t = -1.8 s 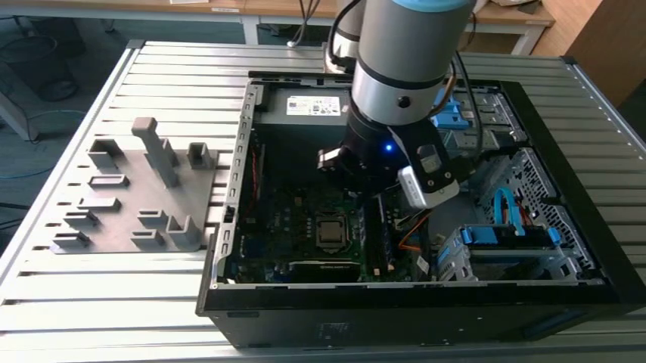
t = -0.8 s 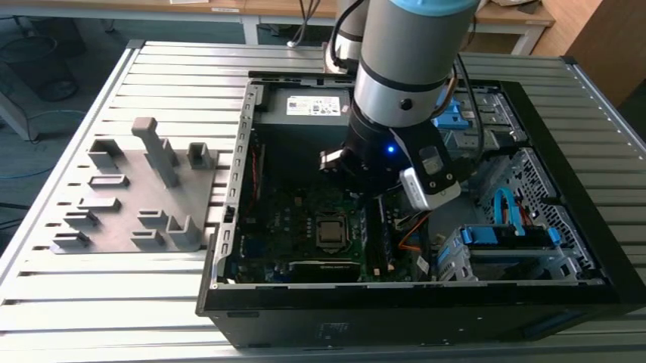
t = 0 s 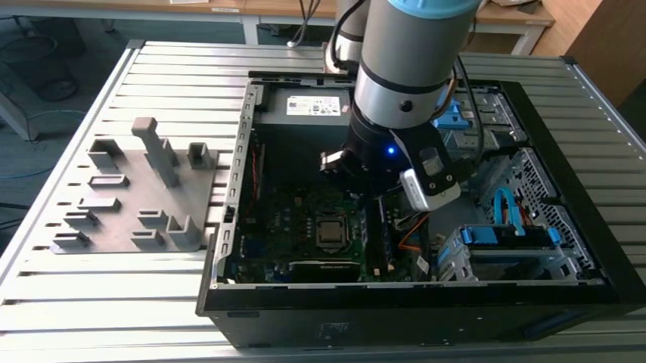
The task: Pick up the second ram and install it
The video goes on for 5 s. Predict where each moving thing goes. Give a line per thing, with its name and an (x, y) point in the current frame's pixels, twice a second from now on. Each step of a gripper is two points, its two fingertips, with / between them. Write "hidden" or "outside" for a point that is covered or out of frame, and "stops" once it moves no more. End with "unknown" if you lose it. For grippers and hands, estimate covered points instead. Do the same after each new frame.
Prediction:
RAM stick: (369, 205) (369, 206) (369, 207) (369, 208) (368, 210) (368, 211) (367, 212) (367, 214) stops
gripper: (364, 205)/(362, 205) (365, 206)/(362, 206) (364, 207)/(362, 207) (364, 209)/(361, 209) (364, 210)/(361, 210) (363, 211)/(361, 211) (363, 212)/(360, 212) (363, 213)/(360, 213) stops

